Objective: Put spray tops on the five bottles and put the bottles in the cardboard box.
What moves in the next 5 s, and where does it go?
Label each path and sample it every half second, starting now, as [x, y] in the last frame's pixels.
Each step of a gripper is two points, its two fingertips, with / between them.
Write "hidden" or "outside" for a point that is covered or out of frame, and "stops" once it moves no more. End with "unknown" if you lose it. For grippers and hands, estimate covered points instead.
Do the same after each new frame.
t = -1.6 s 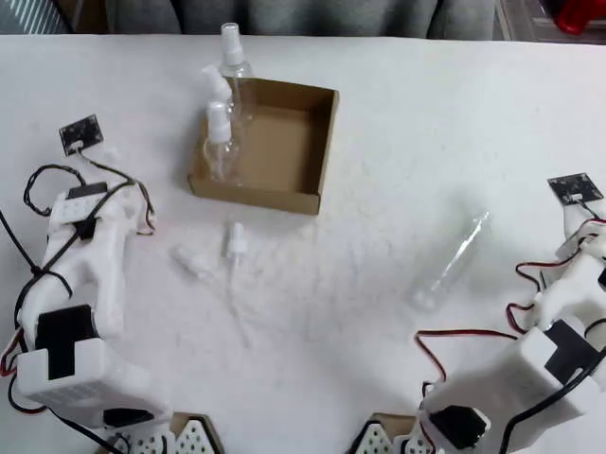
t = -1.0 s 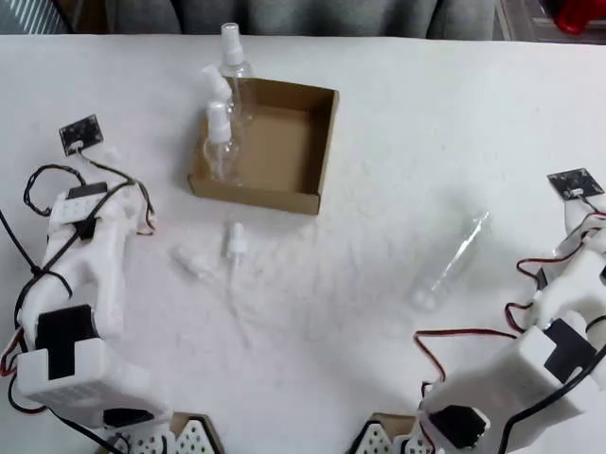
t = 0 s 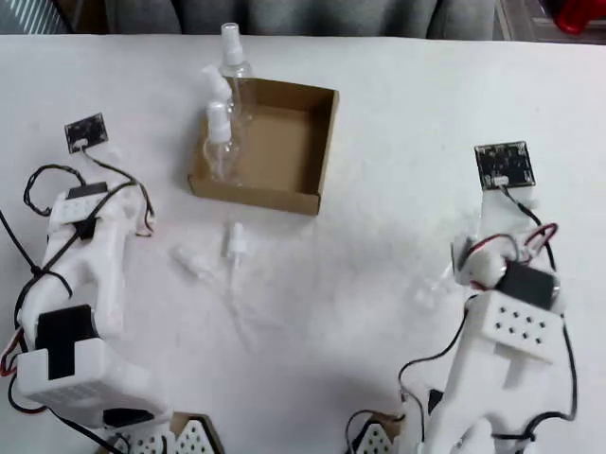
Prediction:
clear plastic bottle: [478, 253] [460, 250] [441, 247] [426, 244] [426, 244] [423, 246] [419, 248] [314, 236] [254, 214] [238, 235] [222, 256]
white spray top: [202, 271] [202, 271] [202, 271] [200, 273] [194, 278] [191, 279] [189, 278] hidden hidden hidden hidden
left gripper: [116, 225]/[128, 223] [134, 225]/[157, 227] [153, 225]/[185, 230] [170, 229]/[209, 236] [178, 250]/[213, 255] [181, 257]/[209, 259] [182, 259]/[202, 261] [157, 219]/[178, 221] [144, 210]/[166, 210] [98, 178]/[123, 172] [52, 146]/[80, 134]
right gripper: [455, 242]/[499, 246] [435, 239]/[479, 240] [414, 235]/[459, 234] [398, 233]/[443, 229] [398, 233]/[443, 229] [394, 234]/[440, 230] [390, 236]/[436, 232] [294, 236]/[335, 218] [228, 205]/[272, 184] [210, 234]/[250, 205] [192, 262]/[229, 226]

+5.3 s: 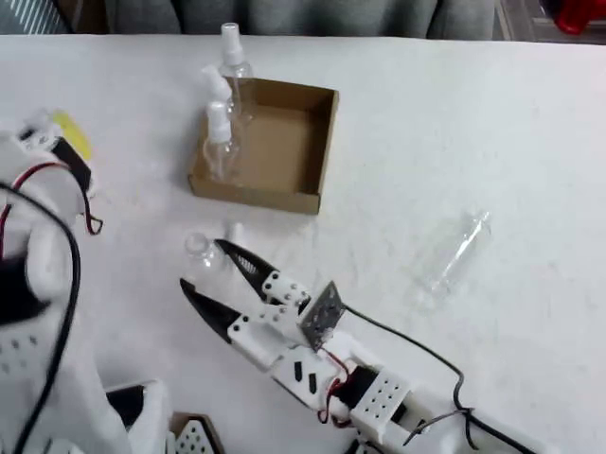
clear plastic bottle: [212, 269] [208, 276] [203, 284] [202, 288] [203, 288] [204, 287] [205, 283] [219, 262] [245, 238] [257, 227] [260, 224]
white spray top: [40, 123] [48, 133] [56, 143] [88, 167] [138, 207] [173, 228] [189, 243] [209, 223] [240, 196] [255, 186] [263, 182]
left gripper: [25, 127]/[55, 112] [33, 133]/[67, 118] [40, 140]/[79, 124] [74, 165]/[111, 149] [126, 201]/[157, 193] [162, 218]/[195, 218] [175, 227]/[225, 234] [157, 229]/[226, 235] [148, 226]/[212, 231] [186, 220]/[212, 218] [219, 240]/[226, 240]
right gripper: [181, 279]/[216, 239] [176, 288]/[210, 248] [172, 297]/[204, 256] [171, 301]/[202, 259] [172, 302]/[203, 259] [172, 302]/[204, 259] [175, 298]/[208, 256] [193, 274]/[229, 237] [220, 243]/[258, 213] [233, 232]/[274, 204] [237, 226]/[279, 201]

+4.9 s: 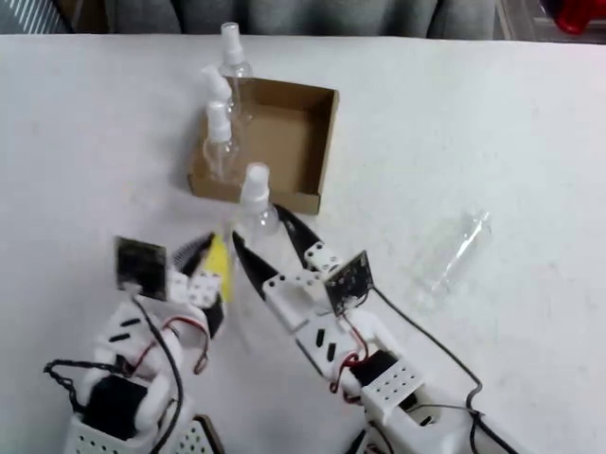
clear plastic bottle: [257, 227] [273, 211] [272, 210] [266, 213] [261, 215] [262, 227] [288, 212] [290, 201] [265, 206] [246, 212] [248, 224]
white spray top: [256, 186] [290, 163] [296, 162] [293, 166] [291, 169] [291, 182] [328, 170] [333, 159] [298, 159] [273, 163] [286, 184]
left gripper: [211, 234]/[219, 234] [250, 267]/[257, 268] [255, 271]/[262, 272] [251, 268]/[258, 269] [247, 265]/[255, 266] [247, 265]/[254, 266] [254, 259]/[262, 261] [259, 261]/[267, 265] [261, 273]/[269, 277] [262, 282]/[270, 287] [263, 283]/[271, 288]
right gripper: [233, 232]/[274, 204] [254, 204]/[300, 188] [254, 203]/[301, 186] [249, 208]/[297, 189] [244, 213]/[293, 191] [246, 227]/[294, 203] [276, 210]/[327, 194] [279, 196]/[330, 185] [251, 199]/[298, 187] [230, 204]/[275, 191] [237, 216]/[285, 205]

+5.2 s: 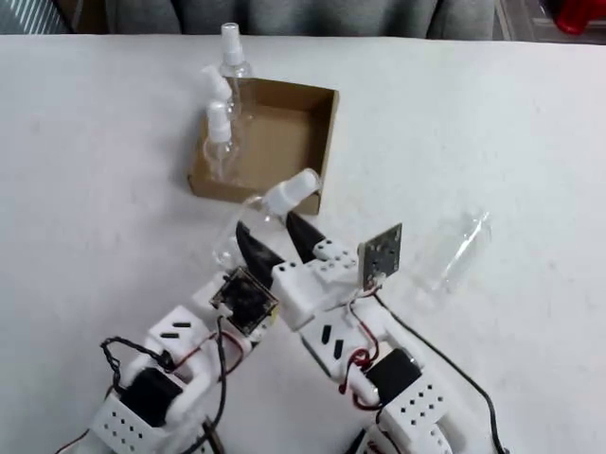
clear plastic bottle: [249, 229] [248, 235] [263, 220] [283, 186] [290, 153] [295, 134] [300, 115] [312, 115] [325, 112] [347, 112] [397, 144]
white spray top: [292, 192] [289, 208] [304, 204] [322, 169] [320, 126] [316, 106] [313, 86] [323, 87] [337, 85] [363, 83] [414, 113]
left gripper: [263, 284]/[271, 288] [254, 293]/[262, 298] [231, 287]/[240, 291] [193, 281]/[201, 284] [174, 282]/[183, 284] [174, 282]/[183, 284] [174, 282]/[183, 284] [174, 282]/[183, 284] [170, 281]/[179, 283] [161, 279]/[170, 281] [146, 270]/[155, 271]
right gripper: [240, 221]/[289, 211] [238, 231]/[286, 220] [255, 218]/[306, 211] [276, 179]/[325, 176] [279, 142]/[327, 139] [281, 127]/[326, 122] [283, 112]/[326, 105] [295, 115]/[337, 106] [309, 114]/[351, 105] [329, 112]/[372, 107] [376, 143]/[420, 140]

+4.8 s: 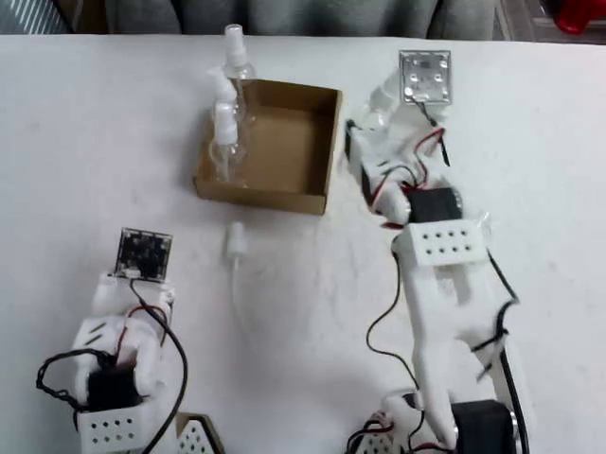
clear plastic bottle: [369, 125] [437, 173] [435, 208] [434, 235] [433, 229] stops
white spray top: [389, 93] [452, 145] [450, 181] [448, 209] [446, 202] stops
left gripper: [156, 279]/[165, 280] [131, 255]/[140, 256] [140, 211]/[159, 214] [150, 173]/[178, 177] [166, 160]/[199, 166] [180, 157]/[214, 163] [187, 159]/[219, 166] [189, 161]/[220, 168] [191, 162]/[217, 168] [195, 162]/[212, 167] [200, 164]/[210, 167]
right gripper: [349, 121]/[393, 117] [415, 176]/[460, 174] [414, 207]/[460, 206] [414, 231]/[460, 230] [413, 225]/[459, 224] stops

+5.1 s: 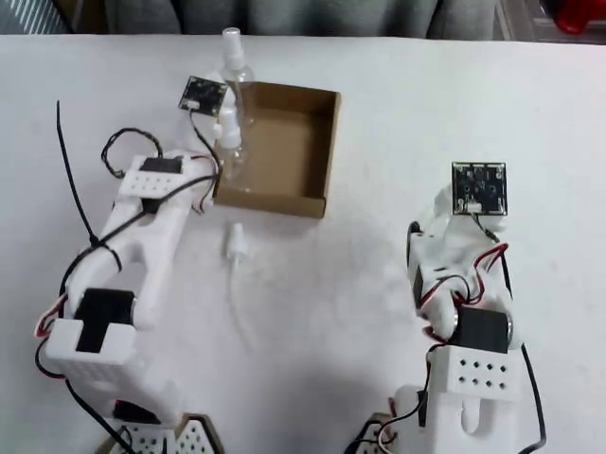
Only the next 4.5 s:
white spray top: [237, 257] [237, 257] [237, 257] [237, 257] [236, 263] [235, 270] [235, 277] [238, 284] stops
cardboard box: [270, 149] [271, 149] [276, 149] [279, 151] [287, 161] [296, 174] [303, 184] stops
clear bottle with spray top: [238, 83] [237, 85] [241, 87] [243, 89] [252, 98] [262, 110] [270, 120] [263, 126] stops
clear bottle with spray top: [228, 115] [229, 117] [235, 121] [237, 123] [245, 134] [253, 146] [260, 157] [257, 163] stops
clear bottle with spray top: [232, 151] [235, 154] [242, 156] [245, 158] [251, 170] [259, 183] [266, 195] [272, 198] stops
left gripper: [202, 165]/[211, 167] [205, 166]/[214, 168] [213, 168]/[223, 170] [216, 170]/[226, 172] [223, 180]/[233, 183] [230, 193]/[241, 197] [235, 204]/[249, 210] [228, 206]/[258, 219] [220, 199]/[255, 215] [213, 211]/[249, 229]

